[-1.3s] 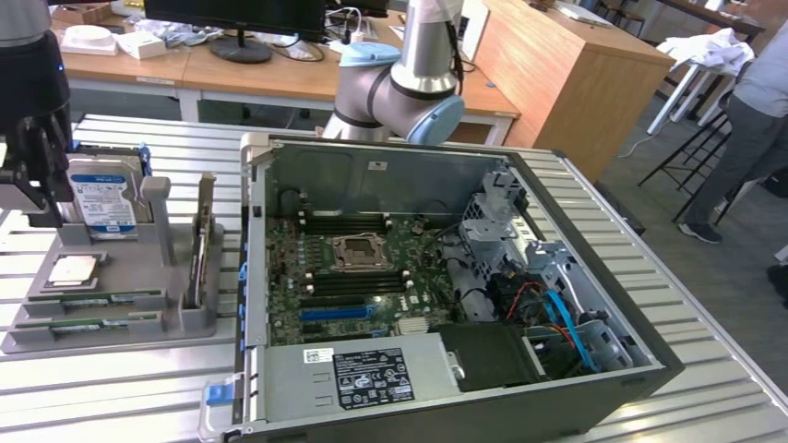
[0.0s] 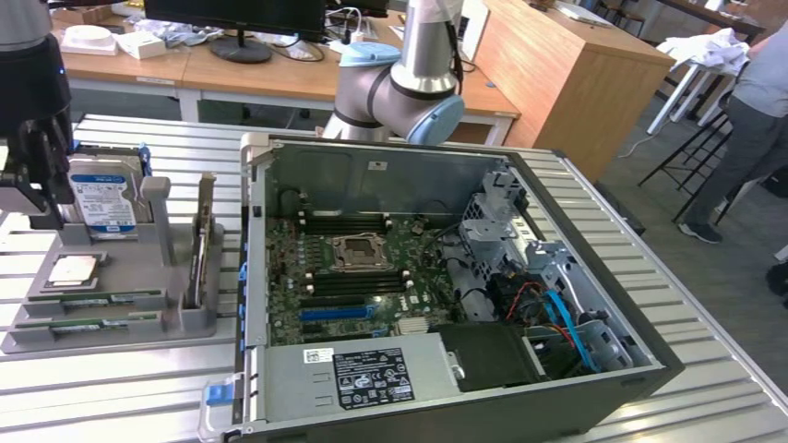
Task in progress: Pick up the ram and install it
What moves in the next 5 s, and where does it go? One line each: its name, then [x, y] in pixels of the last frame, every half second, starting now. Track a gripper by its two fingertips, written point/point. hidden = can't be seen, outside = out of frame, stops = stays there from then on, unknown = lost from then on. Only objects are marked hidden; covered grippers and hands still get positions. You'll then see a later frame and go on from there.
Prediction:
gripper: [61, 203]/[50, 226] [62, 206]/[52, 229] [64, 211]/[53, 234] [65, 214]/[55, 236] [65, 214]/[55, 237] [65, 214]/[55, 237] [66, 216]/[56, 239] [68, 221]/[58, 244] [70, 226]/[60, 249] [72, 231]/[63, 254] [74, 237]/[65, 260]

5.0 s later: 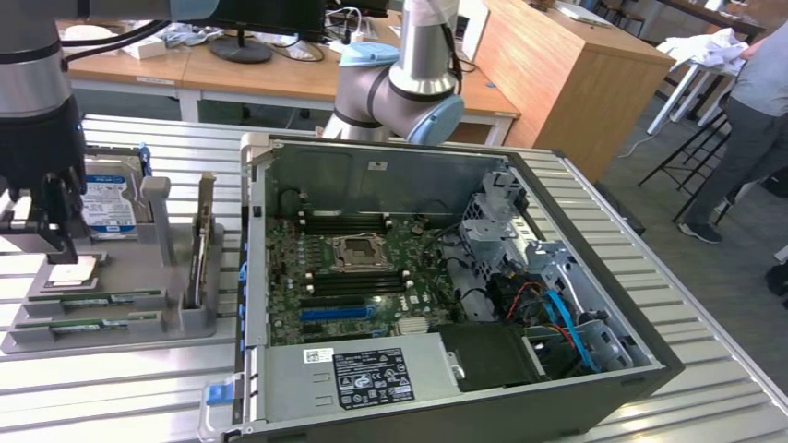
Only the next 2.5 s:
gripper: [74, 237]/[65, 260] [76, 242]/[67, 265] [78, 247]/[69, 270] [79, 249]/[71, 272] [79, 250]/[70, 274] [77, 255]/[68, 279]

